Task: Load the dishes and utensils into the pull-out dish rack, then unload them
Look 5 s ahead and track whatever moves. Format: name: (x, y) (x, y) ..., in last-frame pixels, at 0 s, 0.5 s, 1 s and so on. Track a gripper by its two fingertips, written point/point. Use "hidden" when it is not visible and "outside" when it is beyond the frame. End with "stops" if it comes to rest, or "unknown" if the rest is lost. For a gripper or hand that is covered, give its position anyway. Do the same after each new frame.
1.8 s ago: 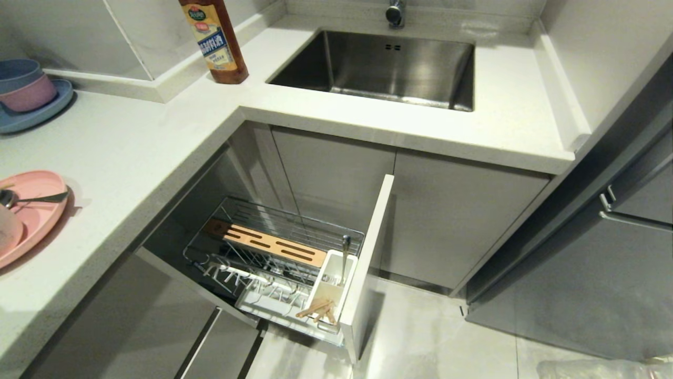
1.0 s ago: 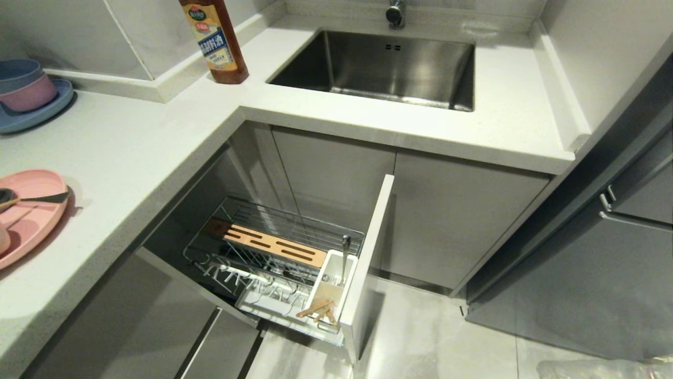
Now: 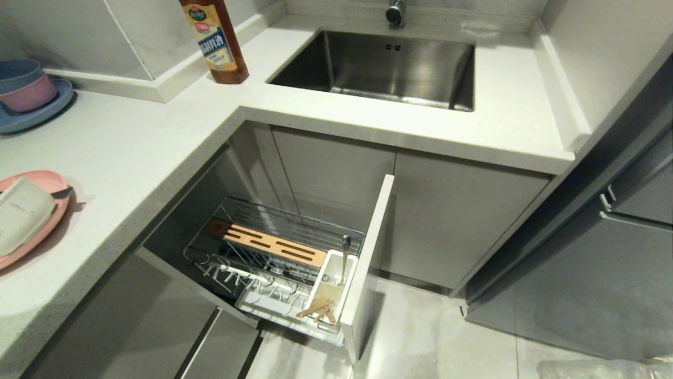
robot's left gripper: outside outside outside outside outside outside outside outside outside (75, 130)/(76, 129) (160, 254)/(161, 254)

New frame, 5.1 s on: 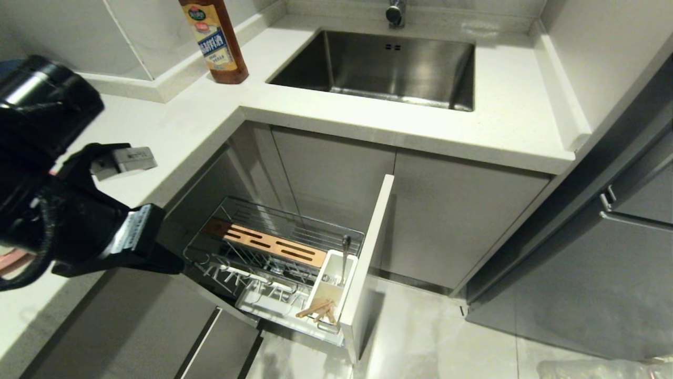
robot's left gripper: (176, 265)/(177, 265) (232, 307)/(233, 307) (255, 317)/(277, 313) (253, 339)/(297, 332) (257, 343)/(307, 334) (262, 342)/(312, 332) (266, 339)/(315, 329) (266, 339)/(316, 328) (275, 338)/(307, 331) (289, 335)/(294, 334) (286, 326)/(291, 325)

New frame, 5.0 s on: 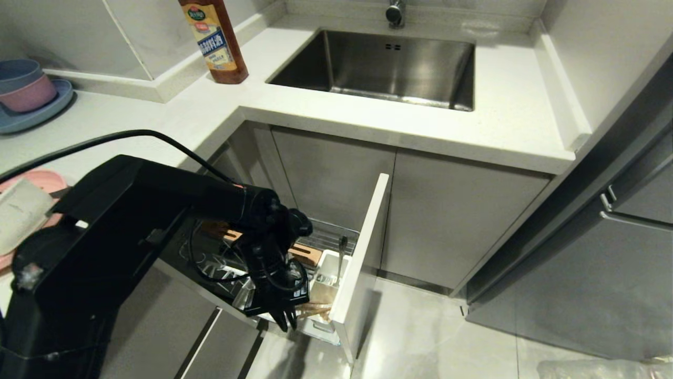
wooden chopstick: (305, 305) (296, 297) (290, 296) (286, 292) (279, 282) (263, 268) (242, 251) (198, 207) (112, 149) (61, 117) hidden
wooden chopstick: (307, 307) (298, 300) (292, 298) (288, 294) (280, 284) (264, 270) (242, 253) (195, 209) (107, 151) (55, 118) hidden
robot's left gripper: (286, 326)/(291, 325) (276, 320)/(281, 319) (274, 317)/(278, 316) (283, 313)/(287, 311) (279, 307)/(283, 306) (268, 301)/(273, 299) (252, 285)/(256, 283) (200, 250)/(205, 247) (106, 182)/(112, 179) (17, 139)/(24, 136) outside

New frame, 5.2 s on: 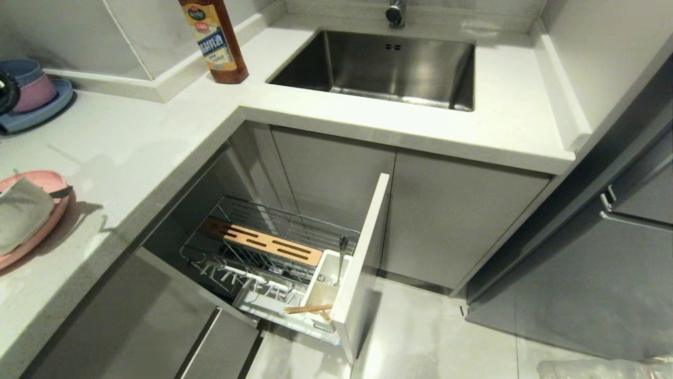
white bowl: (18, 215) (18, 215) (18, 215) (18, 215) (15, 215) (10, 218) (5, 224) stops
wooden chopstick: hidden hidden hidden hidden hidden hidden (41, 153) (74, 126) (80, 120) (81, 120) hidden
robot's left gripper: outside outside/(2, 144) (16, 147)/(18, 142) (12, 159)/(14, 155) (5, 167)/(7, 162) (2, 170)/(4, 165) outside/(13, 151) outside/(7, 142) outside (96, 61)/(97, 60) (266, 119)/(266, 117)

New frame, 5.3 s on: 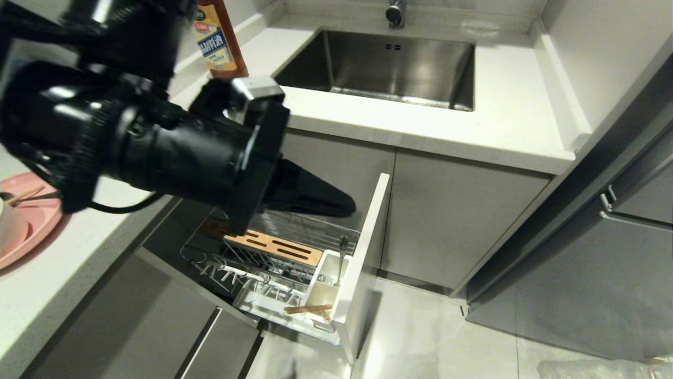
pull-out dish rack drawer: (288, 268) (281, 266) (274, 263) (266, 259) (241, 246) (229, 240) (218, 234) stops
robot's left gripper: (347, 202)/(348, 201) (391, 270)/(392, 269) (366, 265)/(367, 265) (320, 244)/(321, 244) (243, 227)/(244, 227) (198, 216)/(199, 216) (224, 214)/(225, 214) (226, 171)/(227, 171) (39, 118)/(40, 117) outside outside

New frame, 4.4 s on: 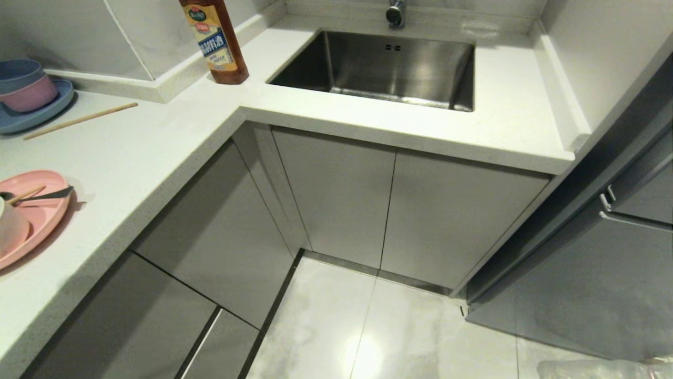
pull-out dish rack drawer: (217, 234) (217, 234) (217, 234) (217, 234) (217, 234) (217, 235) (219, 237) (223, 242) (234, 258) (243, 274) (249, 287)
white bowl: (4, 226) (4, 226) (4, 226) (4, 226) (4, 226) (5, 227) (7, 227) (12, 229) (34, 233) (65, 237) (92, 242)
wooden chopstick: (81, 120) (81, 120) (81, 120) (81, 120) (81, 120) (82, 121) (86, 124) (95, 130) (122, 149) (143, 168) (161, 185)
wooden chopstick: (6, 204) (6, 204) (6, 204) (6, 204) (6, 204) (7, 205) (9, 207) (14, 211) (31, 224) (52, 235) (67, 244)

